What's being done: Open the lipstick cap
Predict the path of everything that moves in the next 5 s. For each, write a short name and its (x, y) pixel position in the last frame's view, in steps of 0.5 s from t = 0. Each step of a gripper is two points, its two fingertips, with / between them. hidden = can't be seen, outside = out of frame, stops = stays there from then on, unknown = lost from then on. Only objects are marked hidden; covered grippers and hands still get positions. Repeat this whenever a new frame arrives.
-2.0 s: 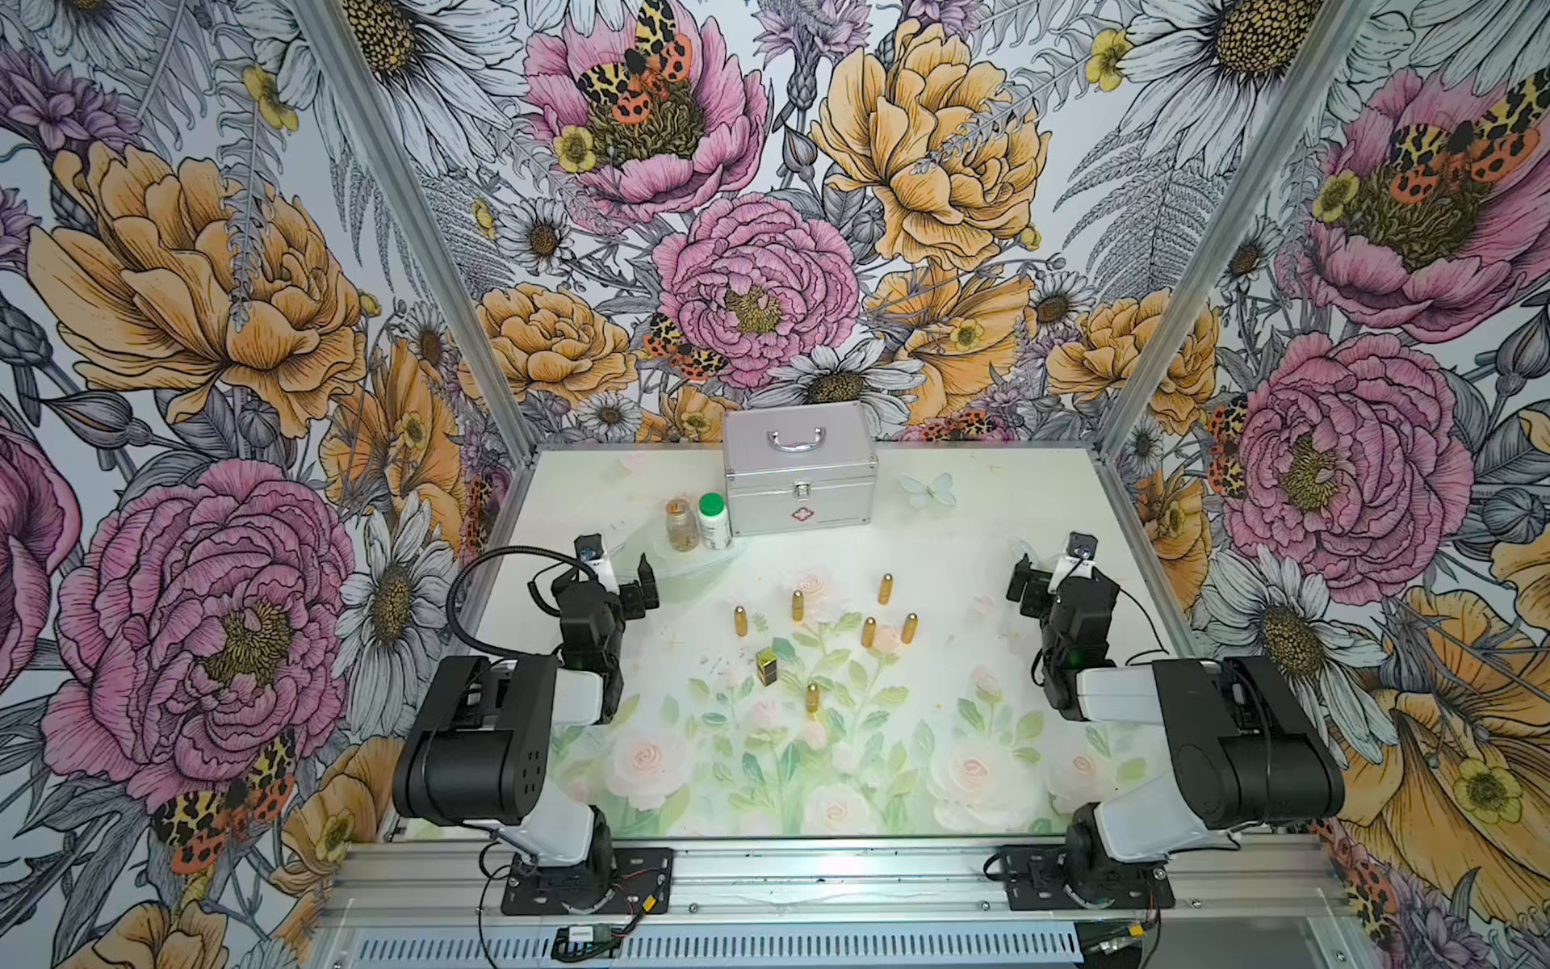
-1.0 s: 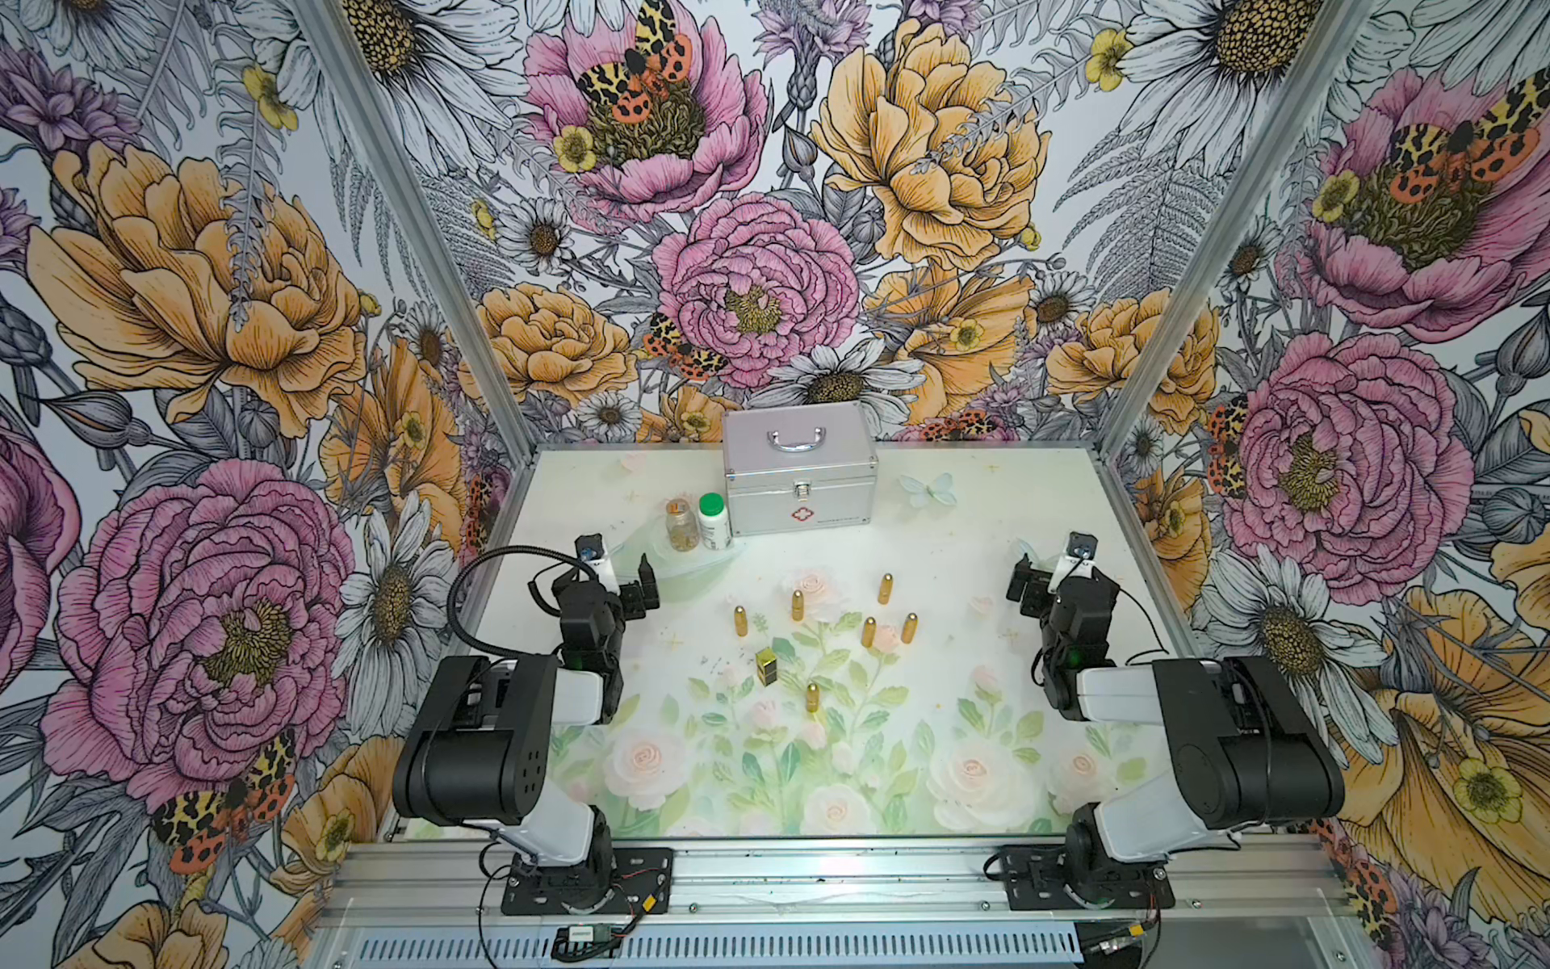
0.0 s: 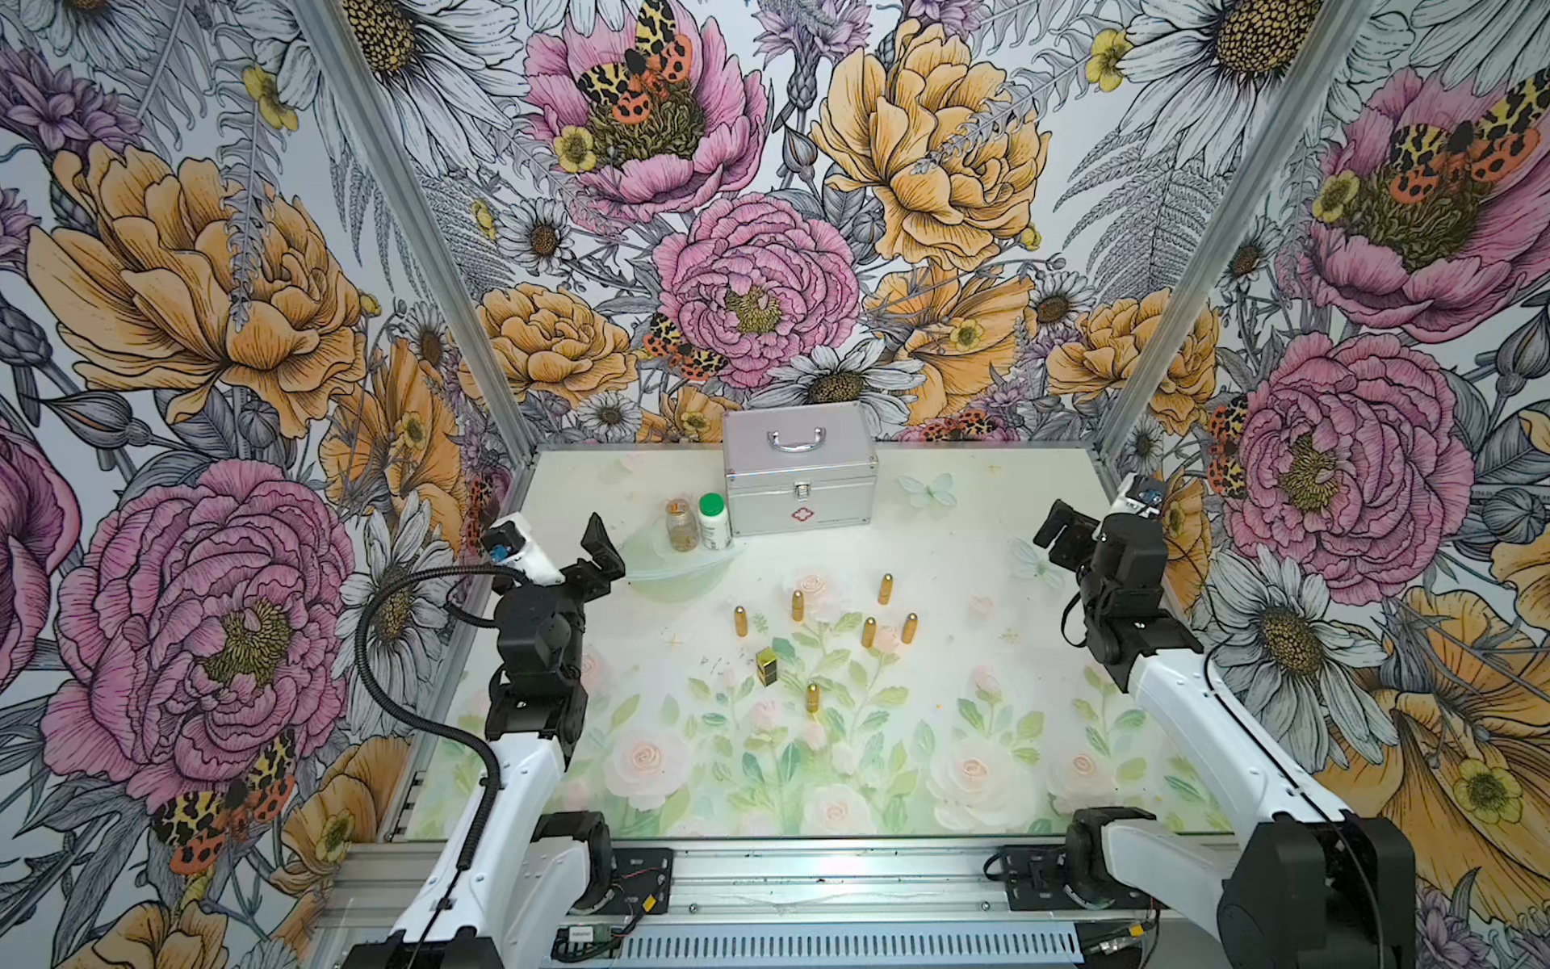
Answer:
robot's left gripper: (535, 542)/(598, 518) (566, 575)/(621, 544) (695, 563)/(760, 563) (757, 580)/(819, 592) (771, 581)/(830, 593) (774, 580)/(834, 593) (770, 578)/(830, 590) (768, 578)/(828, 589) (774, 584)/(834, 606) (838, 627)/(869, 660) (856, 623)/(875, 647)
robot's right gripper: (1057, 505)/(1120, 532) (1025, 539)/(1083, 567) (943, 556)/(1004, 569) (877, 571)/(924, 569) (877, 584)/(908, 581) (879, 591)/(900, 590) (881, 593)/(896, 592) (883, 592)/(895, 591) (890, 564)/(902, 564) (885, 599)/(896, 600) (872, 610)/(882, 611)

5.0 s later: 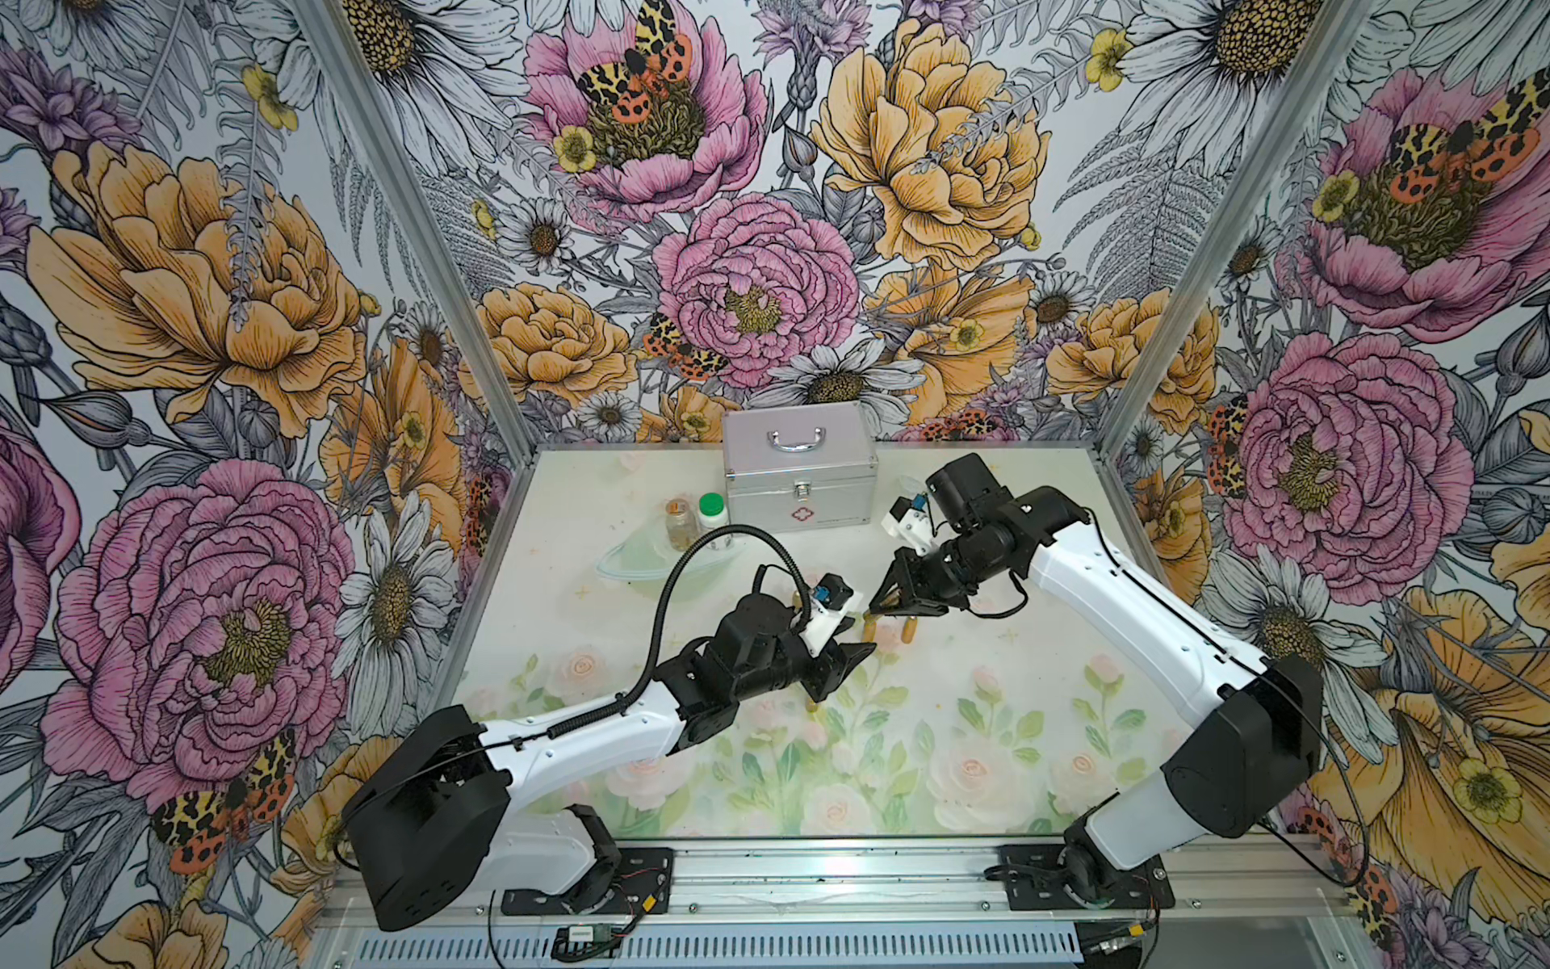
gold lipstick body: (884, 601) (881, 601) (879, 601) (868, 610) (863, 610) (857, 609) (854, 606) (853, 602) (848, 603) (851, 596) (855, 588)
gold lipstick cap: (891, 594) (889, 594) (889, 594) (882, 591) (879, 591) (875, 587) (874, 584) (874, 580) (899, 545) hidden hidden
robot's left gripper: (855, 624)/(874, 648) (863, 609)/(879, 629) (876, 611)/(884, 622) (866, 615)/(874, 625) (862, 617)/(871, 627) (855, 612)/(864, 621) (854, 611)/(864, 620) (851, 608)/(861, 617) (840, 616)/(850, 624) (846, 608)/(856, 616) (853, 602)/(863, 610)
robot's right gripper: (873, 610)/(883, 611) (870, 611)/(879, 613) (869, 611)/(878, 613) (866, 602)/(885, 605) (858, 597)/(877, 600) (856, 596)/(869, 598) (854, 595)/(863, 597) (855, 588)/(864, 590) (881, 547)/(889, 550) (940, 558)/(952, 560) (943, 573)/(955, 575)

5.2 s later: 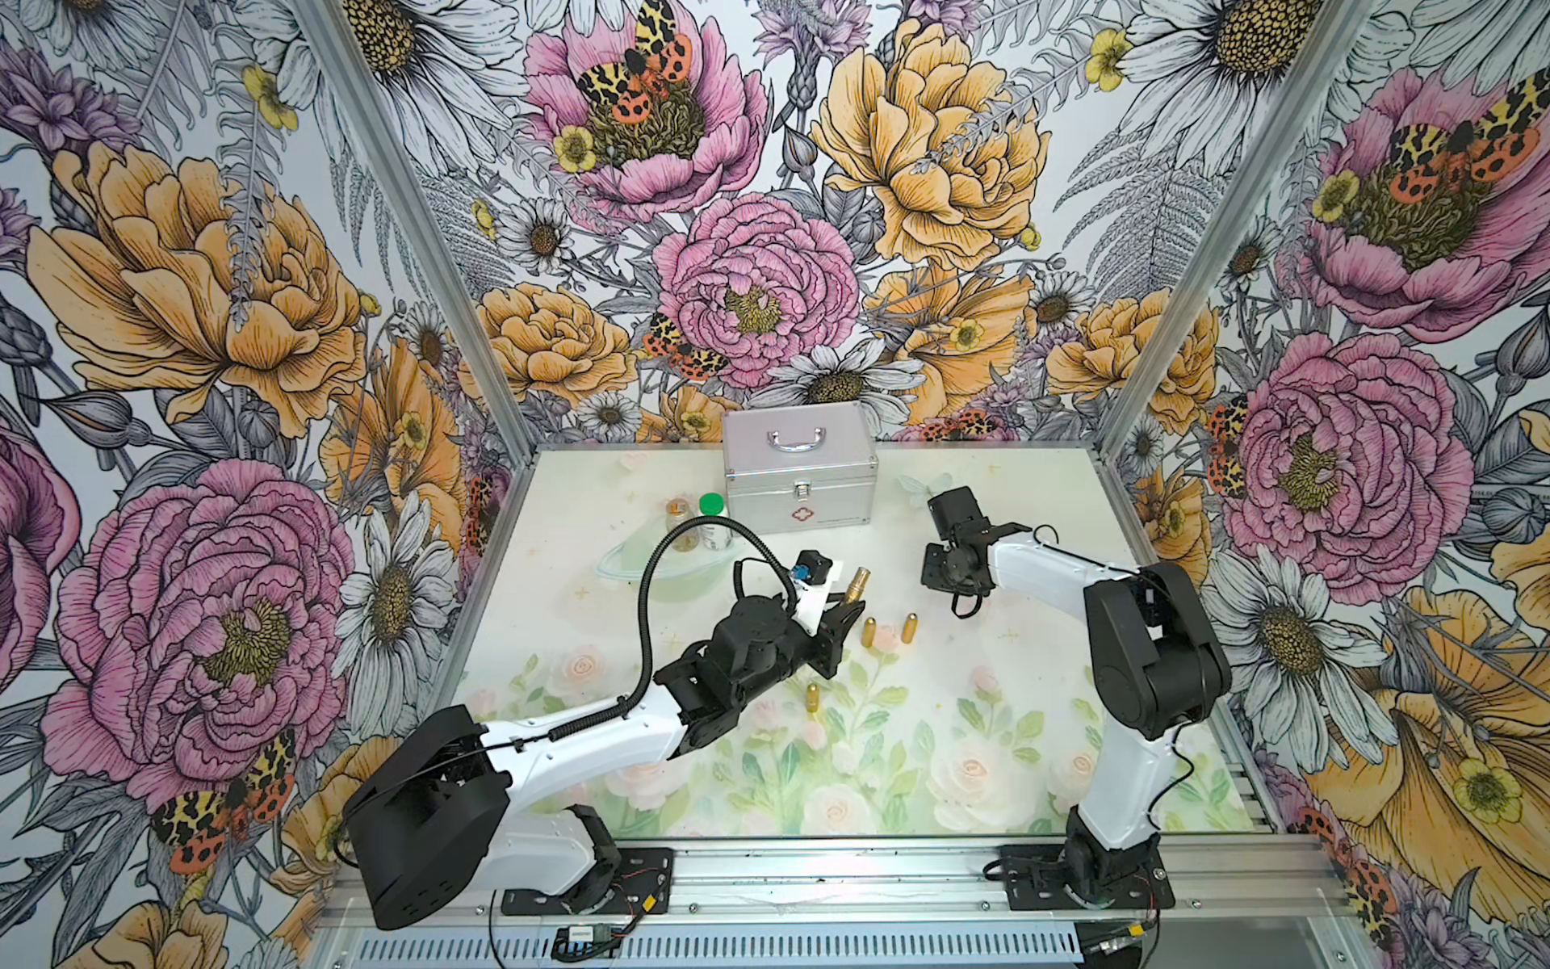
gold lipstick body: (857, 584) (855, 584) (855, 583) (847, 585) (834, 594) (828, 599) (831, 603) (832, 606) (833, 606) (853, 584) (877, 560)
robot's left gripper: (853, 598)/(864, 606) (853, 596)/(863, 604) (853, 596)/(864, 603) (845, 597)/(856, 605) (826, 608)/(837, 616) (823, 611)/(834, 619) (827, 614)/(837, 623) (829, 614)/(839, 623) (830, 614)/(840, 623) (809, 594)/(853, 628) (775, 589)/(834, 614)
robot's right gripper: (938, 576)/(950, 578) (929, 582)/(941, 584) (924, 577)/(948, 580) (933, 556)/(967, 562) (890, 592)/(921, 593) (845, 613)/(873, 611) (822, 614)/(842, 614) (821, 613)/(832, 613) (821, 611)/(830, 611) (838, 585)/(848, 585) (896, 541)/(907, 540)

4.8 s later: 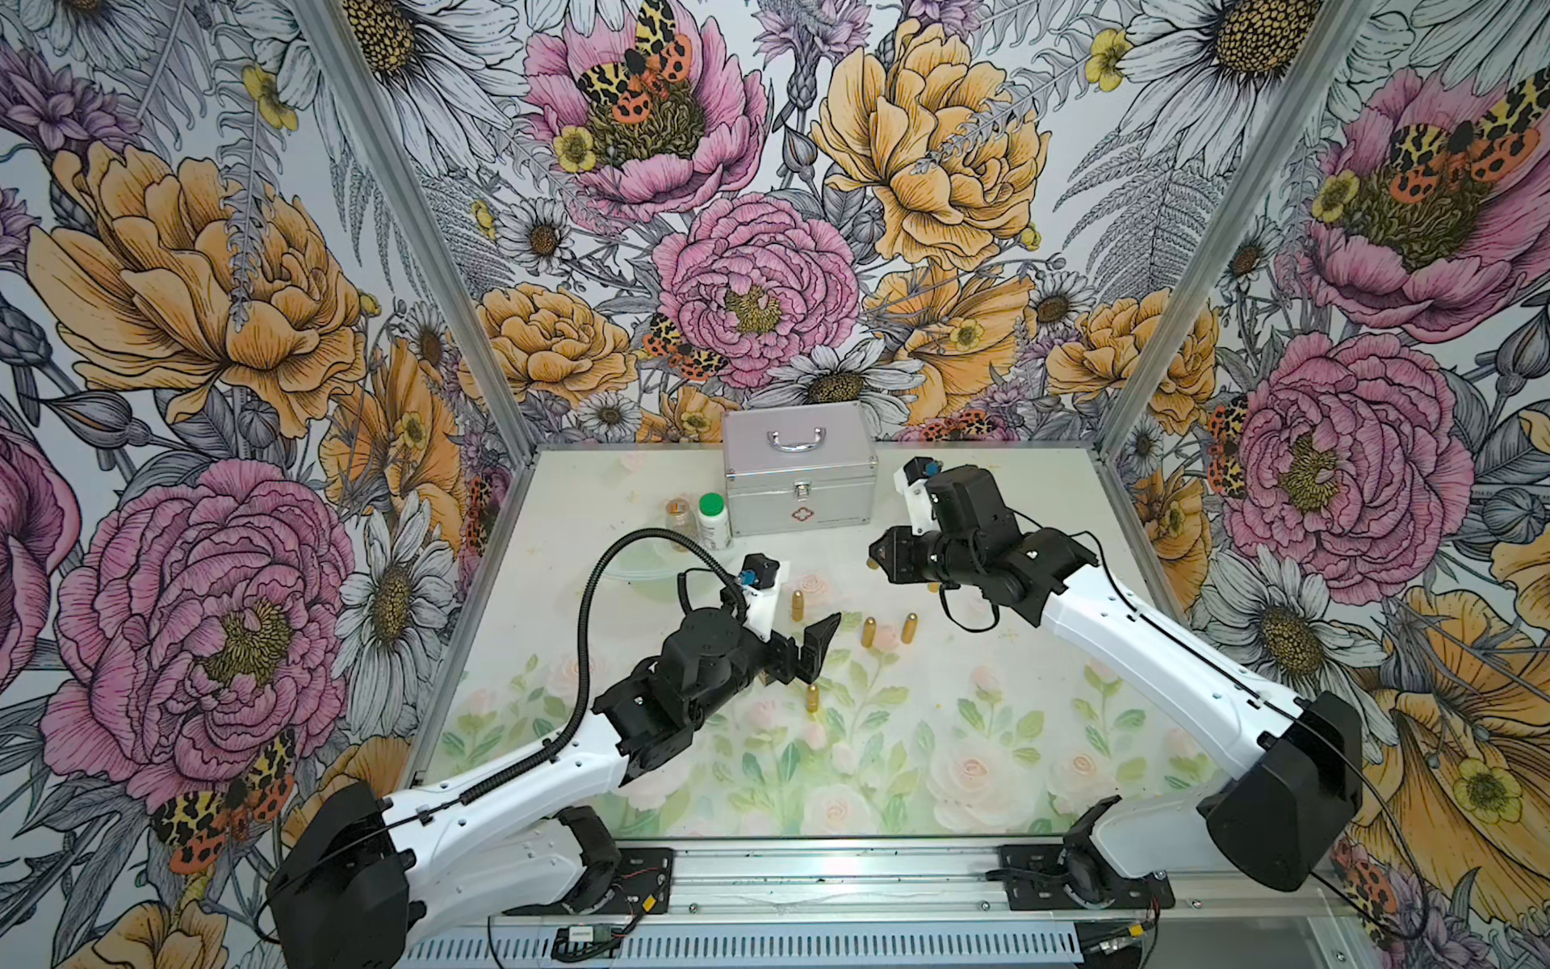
robot's left gripper: (780, 585)/(838, 617) (787, 588)/(848, 610) (794, 593)/(854, 615) (795, 590)/(856, 611) (797, 591)/(858, 612) (795, 590)/(856, 611) (795, 590)/(856, 611) (799, 598)/(861, 622) (803, 616)/(864, 645) stops
robot's right gripper: (873, 549)/(884, 549) (904, 548)/(915, 548) (899, 560)/(910, 559) (897, 567)/(908, 566) (896, 569)/(907, 568) (893, 569)/(909, 567) (892, 568)/(915, 565) (907, 562)/(937, 562) (899, 622)/(930, 624) (902, 630)/(925, 631) (904, 630)/(919, 630)

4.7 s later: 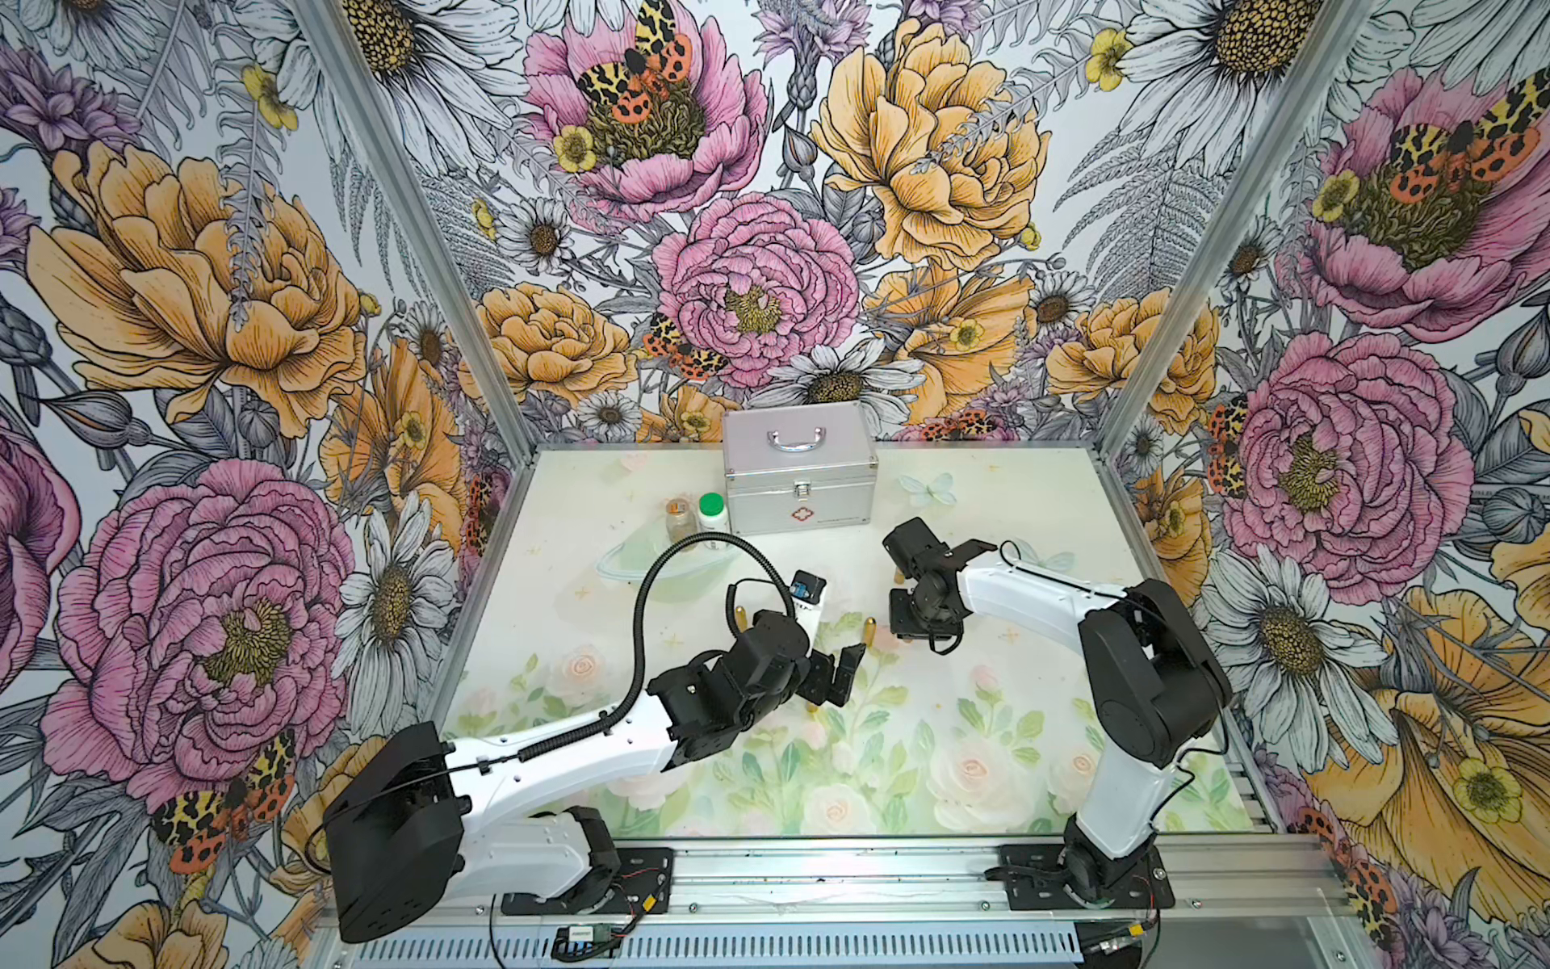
gold lipstick body: (908, 630) hidden hidden hidden (891, 630) (887, 630) (883, 630) (881, 630) (879, 630) (874, 623) (852, 625)
gold lipstick cap: hidden hidden hidden hidden hidden hidden (895, 614) (894, 611) (894, 608) (891, 598) (911, 572)
robot's left gripper: (803, 620)/(864, 650) (802, 621)/(862, 650) (794, 622)/(855, 651) (829, 627)/(870, 664) (864, 644)/(885, 669) (881, 638)/(892, 653) (883, 636)/(892, 647) (878, 635)/(886, 646) (876, 636)/(884, 646) (870, 626)/(879, 636) (845, 639)/(854, 648)
robot's right gripper: (902, 630)/(921, 630) (906, 629)/(918, 630) (907, 617)/(919, 617) (898, 627)/(909, 626) (886, 631)/(896, 632) (881, 634)/(890, 635) (877, 629)/(889, 630) (879, 618)/(893, 618) (881, 616)/(891, 616) (880, 603)/(889, 604) (898, 572)/(907, 574)

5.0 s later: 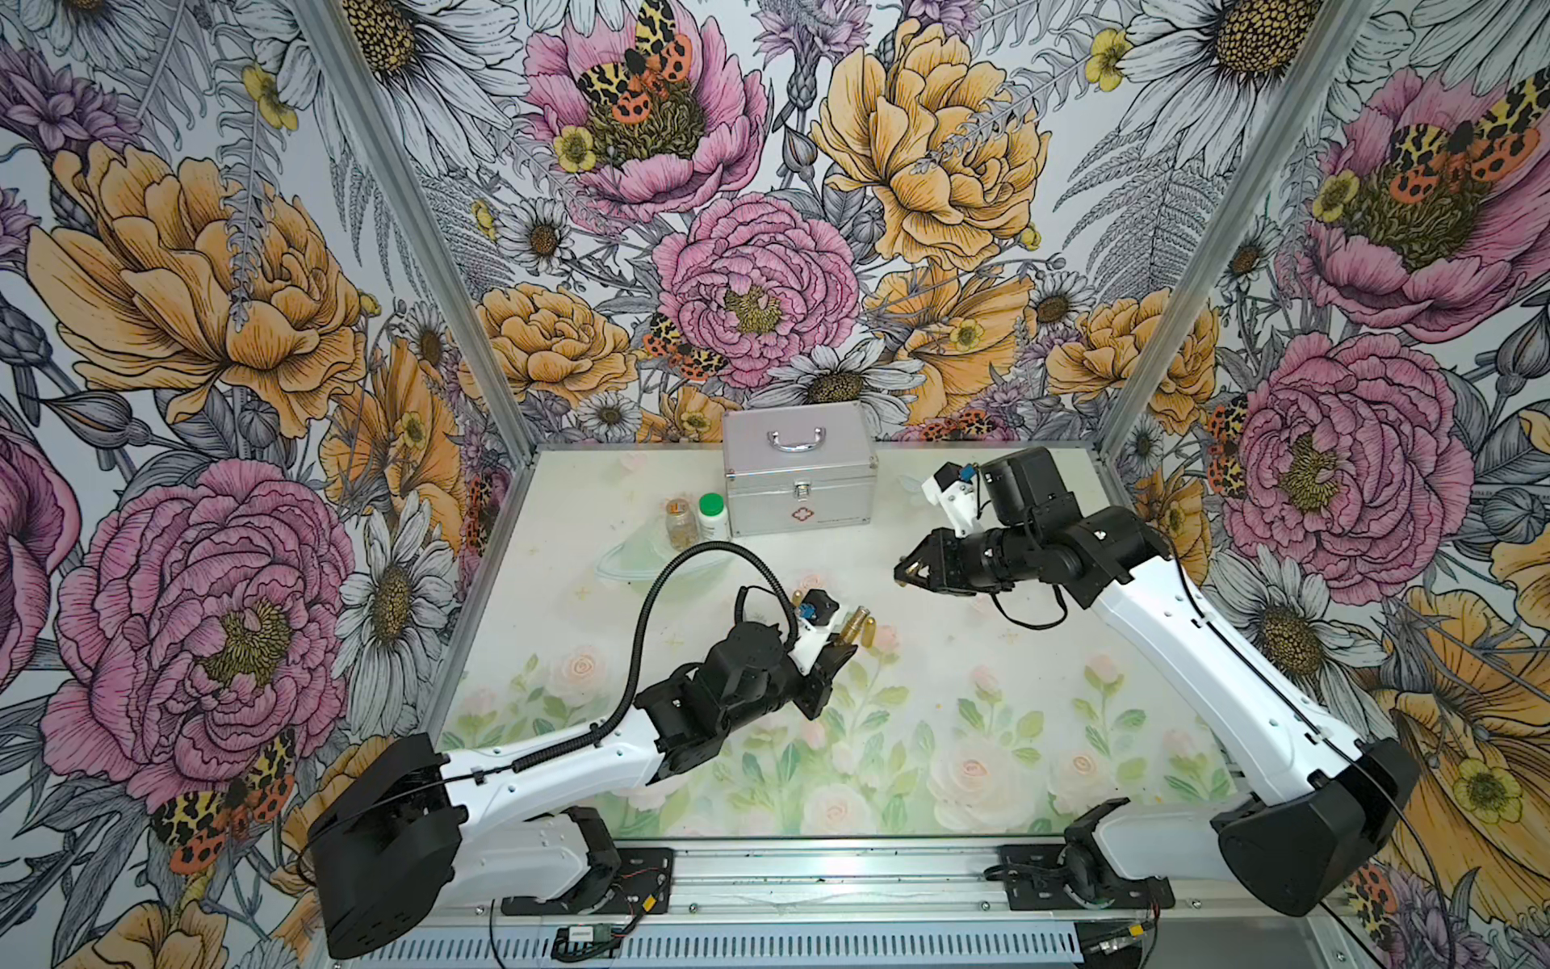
robot's right gripper: (898, 572)/(907, 574) (915, 595)/(926, 596) (928, 613)/(939, 613) (933, 614)/(944, 614) (931, 619)/(948, 620) (929, 603)/(958, 605) (887, 620)/(911, 618) (848, 618)/(868, 617) (837, 618)/(850, 617) stops

